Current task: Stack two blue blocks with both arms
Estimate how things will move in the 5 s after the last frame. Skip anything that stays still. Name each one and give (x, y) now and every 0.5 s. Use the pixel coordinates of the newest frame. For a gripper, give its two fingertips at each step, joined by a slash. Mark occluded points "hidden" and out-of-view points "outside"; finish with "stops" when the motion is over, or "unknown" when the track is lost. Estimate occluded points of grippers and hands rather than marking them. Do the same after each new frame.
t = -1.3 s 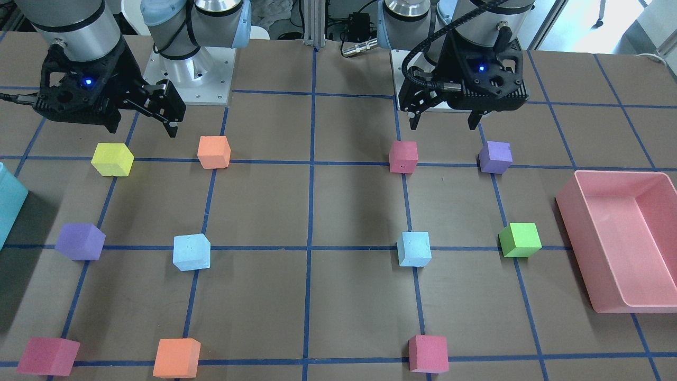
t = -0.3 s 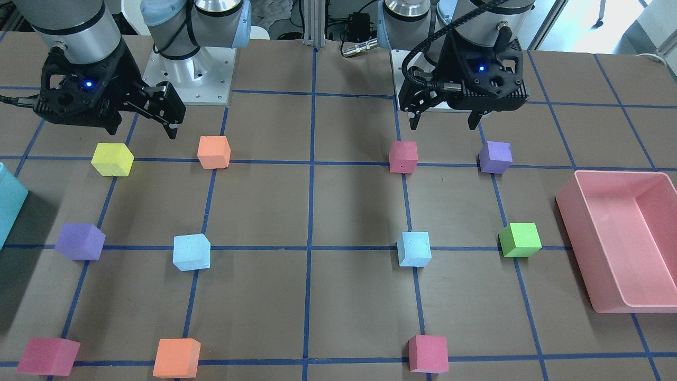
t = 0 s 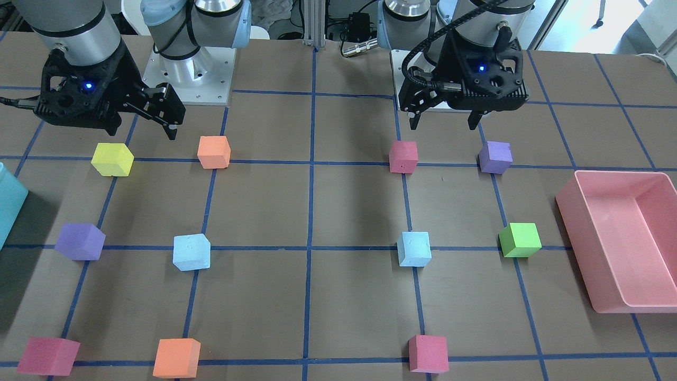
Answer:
light blue block: (191, 252) (191, 252) (191, 252) (191, 252) (191, 252) (191, 253) (207, 268) (232, 292) (265, 307) (297, 322) (308, 327)
robot's left gripper: (467, 127)/(414, 127) (467, 127)/(414, 127) (467, 127)/(414, 127) (467, 127)/(414, 127) (467, 127)/(414, 127) (462, 138)/(410, 138) (442, 190)/(397, 190) (433, 224)/(391, 222) (441, 243)/(403, 243) (434, 248)/(398, 249) (426, 253)/(404, 254)
robot's right gripper: (173, 137)/(118, 133) (180, 161)/(129, 157) (183, 230)/(133, 230) (195, 249)/(150, 252) (204, 248)/(162, 251) (206, 255)/(168, 258) (208, 268)/(182, 269) (244, 293)/(216, 294) (285, 320)/(260, 320) (313, 331)/(288, 330) (317, 330)/(293, 330)

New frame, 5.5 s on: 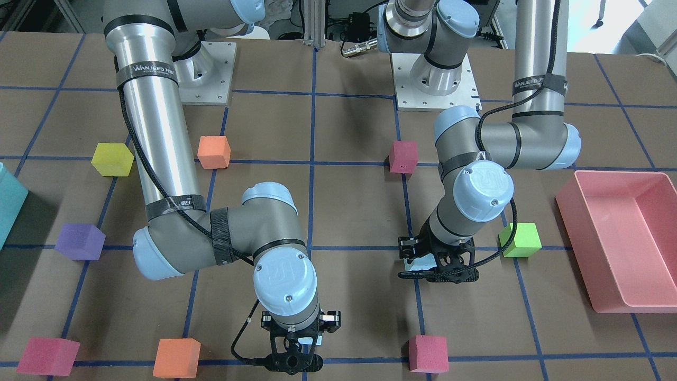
light blue block: (419, 257) (398, 271) (377, 285) (353, 299) (314, 315) (308, 316) stops
robot's left gripper: (430, 259)/(409, 259) (433, 268)/(410, 269) (408, 282)/(383, 282) (366, 298)/(340, 298) (330, 315)/(305, 314) (322, 321)/(297, 319) (322, 321)/(297, 319) (329, 320)/(289, 318) (340, 281)/(289, 276) (385, 180)/(327, 172) (394, 140)/(342, 137)
robot's right gripper: (318, 331)/(293, 330) (326, 331)/(282, 330) (307, 327)/(261, 325) (243, 289)/(192, 284) (183, 197)/(131, 192) (173, 147)/(122, 141) (170, 138)/(118, 132) stops

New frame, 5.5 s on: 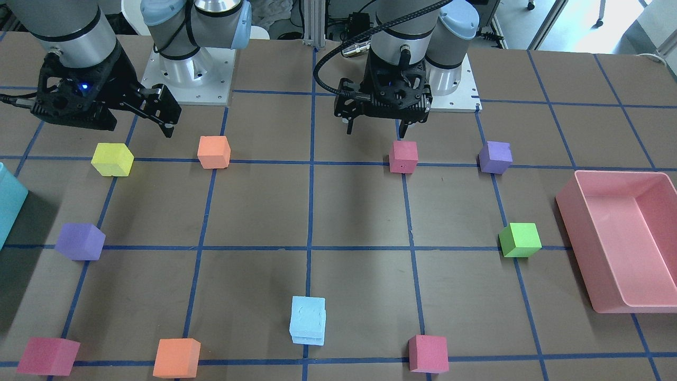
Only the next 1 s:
robot's left gripper: (400, 136)/(353, 133) (453, 142)/(403, 138) (461, 138)/(409, 134)
robot's right gripper: (169, 135)/(117, 128) (174, 131)/(121, 126) (191, 130)/(138, 127)

